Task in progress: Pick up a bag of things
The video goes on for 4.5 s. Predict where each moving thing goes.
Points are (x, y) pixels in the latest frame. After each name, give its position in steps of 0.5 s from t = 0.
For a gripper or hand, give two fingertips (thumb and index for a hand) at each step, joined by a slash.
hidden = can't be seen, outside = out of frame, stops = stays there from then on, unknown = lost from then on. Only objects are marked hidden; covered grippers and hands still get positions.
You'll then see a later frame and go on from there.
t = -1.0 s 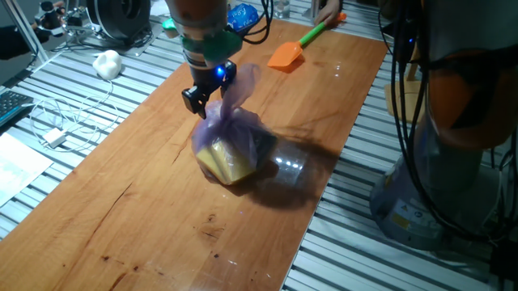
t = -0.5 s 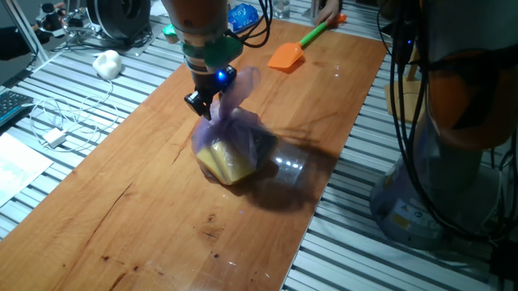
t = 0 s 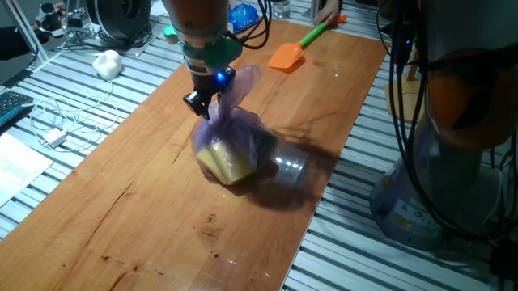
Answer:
purple plastic bag of items: (233, 139) (233, 139) (233, 139) (233, 139) (233, 141) (233, 142) (230, 137) (226, 122) (224, 101) (223, 83)
human hand: (326, 23)/(332, 24) (330, 19)/(335, 21) (325, 19)/(333, 21) (328, 19)/(334, 21) (330, 19)/(335, 21) (330, 18)/(335, 20) (347, 15)/(352, 17) outside outside (344, 12)/(333, 6)
gripper: (207, 117)/(221, 106) (202, 116)/(222, 101) (202, 116)/(222, 100) (204, 118)/(224, 102) (210, 127)/(229, 112) (214, 133)/(226, 122) (214, 120)/(217, 117) (212, 99)/(212, 99) (209, 77)/(209, 77) (211, 57)/(211, 57)

